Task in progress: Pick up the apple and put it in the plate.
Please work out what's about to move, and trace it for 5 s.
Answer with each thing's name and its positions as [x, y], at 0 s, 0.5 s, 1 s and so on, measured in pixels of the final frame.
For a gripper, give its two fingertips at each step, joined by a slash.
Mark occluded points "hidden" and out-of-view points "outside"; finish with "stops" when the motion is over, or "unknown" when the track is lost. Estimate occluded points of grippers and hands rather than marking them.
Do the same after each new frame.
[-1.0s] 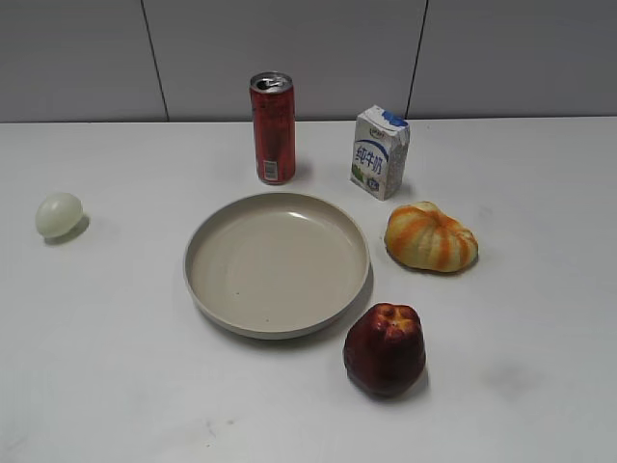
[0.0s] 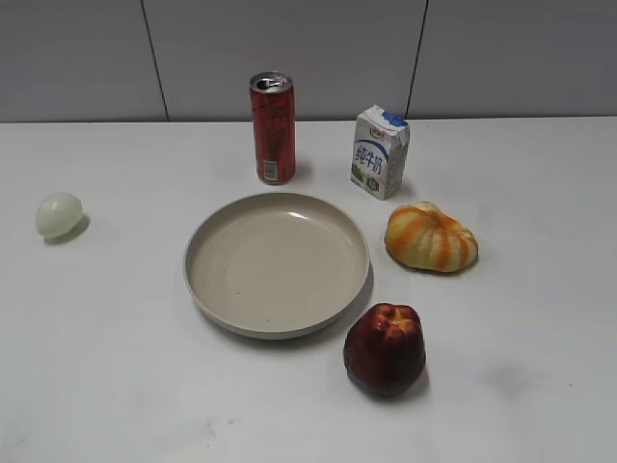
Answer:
dark red apple: [385, 350] [385, 350] [385, 350] [386, 349] [392, 342] [315, 206] [277, 252] [271, 255] stops
robot's right gripper: outside [492, 257]/[549, 233] [399, 308]/[450, 280] [386, 334]/[435, 308] [389, 332]/[435, 308] [318, 186]/[364, 170] [276, 244]/[323, 222] [282, 179]/[335, 155] [489, 123]/[560, 109] outside outside

